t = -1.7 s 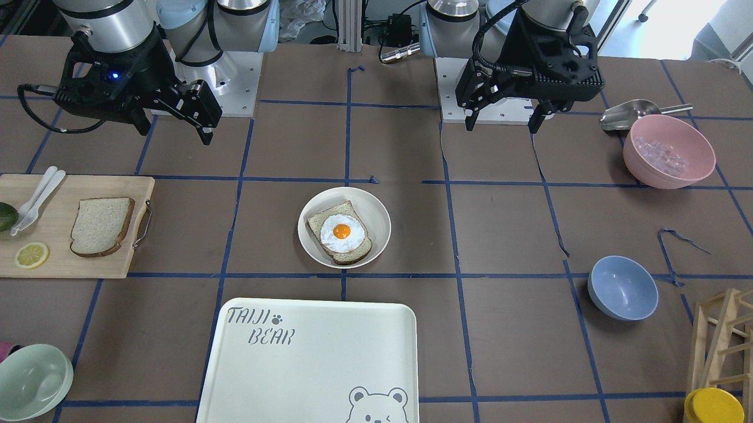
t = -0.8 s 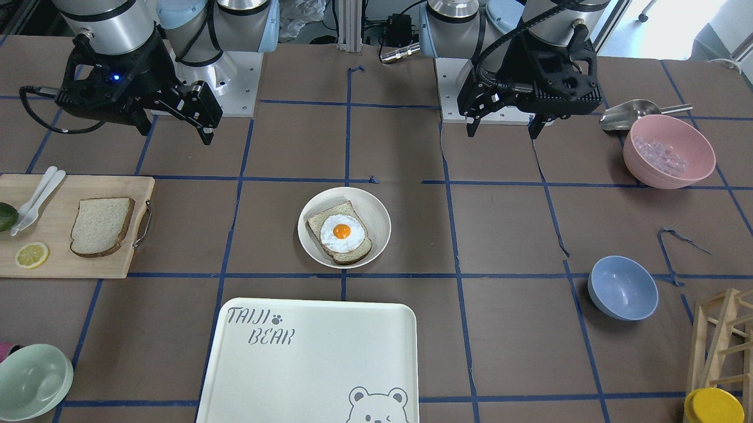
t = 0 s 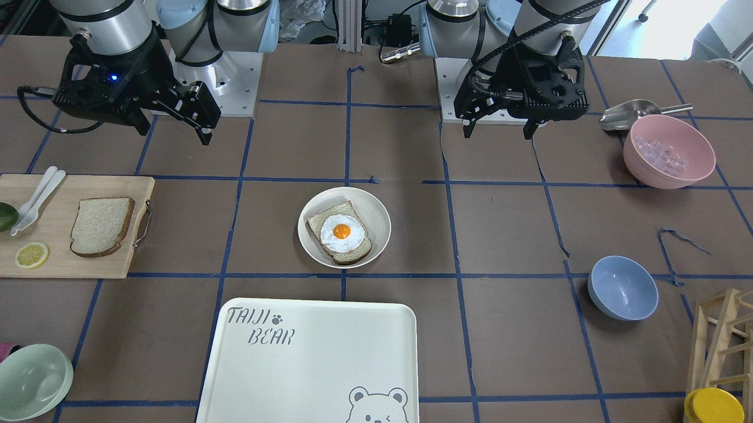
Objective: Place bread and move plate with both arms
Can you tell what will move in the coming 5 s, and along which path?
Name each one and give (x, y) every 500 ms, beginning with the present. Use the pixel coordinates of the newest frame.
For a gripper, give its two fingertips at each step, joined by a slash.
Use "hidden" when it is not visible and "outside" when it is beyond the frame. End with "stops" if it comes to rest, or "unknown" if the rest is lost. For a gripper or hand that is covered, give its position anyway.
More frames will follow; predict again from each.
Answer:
robot's left gripper: (523, 135)/(468, 134) (527, 127)/(471, 126) (528, 124)/(472, 123) (529, 125)/(473, 124) (529, 129)/(473, 129) (531, 132)/(476, 131) (532, 130)/(477, 130) (536, 125)/(480, 125) (569, 138)/(515, 142) (585, 144)/(531, 150) (604, 111)/(548, 118)
robot's right gripper: (206, 141)/(150, 132) (207, 139)/(150, 131) (207, 142)/(151, 133) (212, 145)/(159, 138) (168, 186)/(121, 178) (134, 229)/(95, 222) (128, 251)/(93, 244) (127, 248)/(95, 241) (125, 244)/(95, 237) stops

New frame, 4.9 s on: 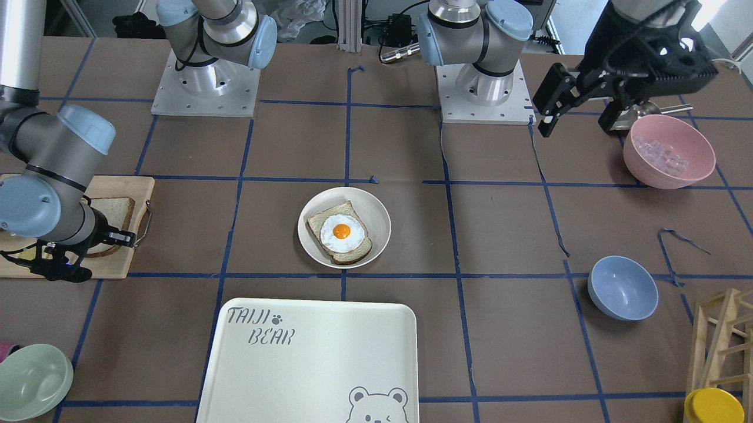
robot's left gripper: (599, 126)/(544, 133) (607, 76)/(550, 84) (596, 71)/(539, 79) (593, 80)/(537, 88) (600, 87)/(543, 96) (604, 103)/(548, 112) (608, 108)/(551, 117) (603, 114)/(546, 122) (600, 120)/(544, 129) (571, 130)/(516, 136) (563, 152)/(502, 157)
robot's right gripper: (126, 241)/(100, 235) (120, 239)/(105, 236) (115, 233)/(109, 232) (108, 223)/(108, 223) (114, 223)/(108, 222) (119, 228)/(107, 225) (121, 229)/(109, 227) (123, 230)/(112, 228) (117, 229)/(116, 229) (108, 226)/(107, 226) (96, 211)/(95, 211)

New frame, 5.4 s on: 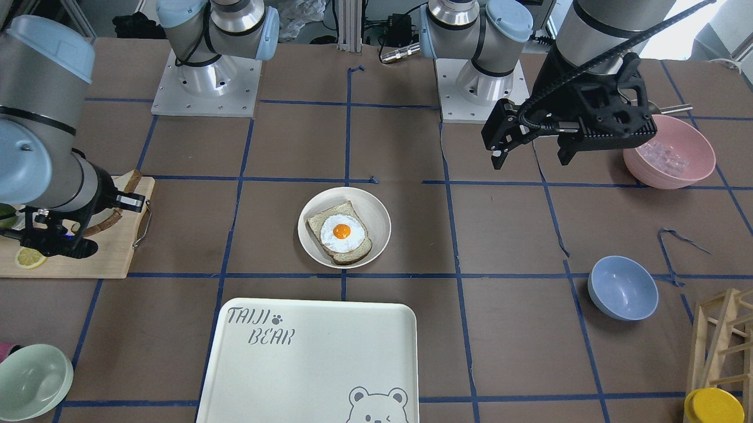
plain bread slice: (104, 204) (227, 190) (278, 201) (320, 215) (335, 222) (334, 226) stops
robot's left gripper: (558, 160)/(497, 164) (553, 157)/(493, 161) (553, 155)/(493, 159) (554, 150)/(494, 154) (555, 150)/(496, 155) (556, 149)/(497, 154) (556, 149)/(496, 153) (554, 149)/(495, 153) (557, 151)/(499, 157) (516, 172)/(466, 177) (473, 194)/(429, 199)
robot's right gripper: (123, 201)/(122, 201) (241, 188)/(240, 187) (323, 191)/(322, 191) (346, 214)/(345, 213) (350, 221)/(348, 221) (357, 224)/(354, 223) (371, 230)/(342, 219) (339, 225)/(291, 217) (261, 200)/(206, 204) (234, 169)/(175, 173) (228, 165)/(168, 169)

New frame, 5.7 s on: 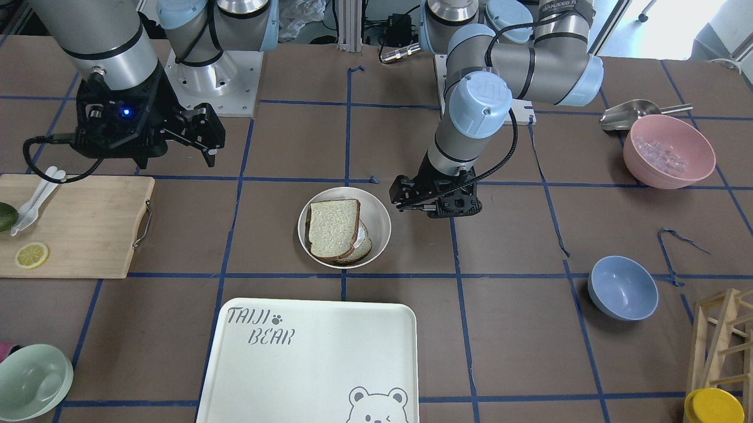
plain bread slice: (333, 228) (333, 228) (333, 228) (337, 225) (340, 229) (336, 245) (332, 263) (327, 298) (322, 333) (318, 365) (317, 367)
round white plate: (344, 227) (344, 227) (344, 227) (346, 225) (348, 229) (347, 243) (345, 260) (340, 294) (335, 328) (331, 360) (329, 361)
toast with fried egg: (340, 233) (340, 233) (340, 233) (343, 231) (344, 236) (343, 250) (341, 267) (336, 301) (331, 335) (327, 367) (325, 368)
robot's left gripper: (442, 204)/(401, 208) (422, 215)/(383, 216) (411, 219)/(376, 219) (401, 223)/(380, 223) (392, 227)/(386, 227) (388, 232)/(386, 232) (394, 256)/(392, 256) (394, 309)/(392, 309) (389, 346)/(387, 346) (383, 353)/(382, 353) (384, 353)/(373, 353)
robot's right gripper: (211, 163)/(149, 165) (207, 154)/(144, 156) (207, 153)/(144, 155) (206, 153)/(143, 155) (205, 154)/(142, 156) (204, 154)/(141, 156) (198, 156)/(135, 157) (195, 157)/(131, 157) (191, 160)/(127, 160) stops

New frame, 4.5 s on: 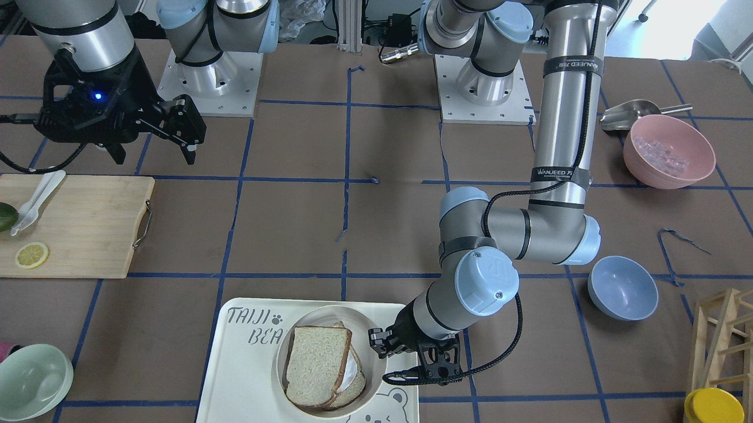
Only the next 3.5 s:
robot's left gripper: (384, 353)/(382, 353) (384, 354)/(374, 354) (406, 317)/(368, 317) (447, 233)/(396, 234) (474, 165)/(421, 167) (503, 153)/(449, 152) (525, 163)/(470, 165) (529, 164)/(473, 167)
robot's right gripper: (191, 160)/(126, 160) (190, 161)/(126, 161) (190, 161)/(126, 161) (196, 148)/(132, 148) (201, 133)/(139, 132) stops

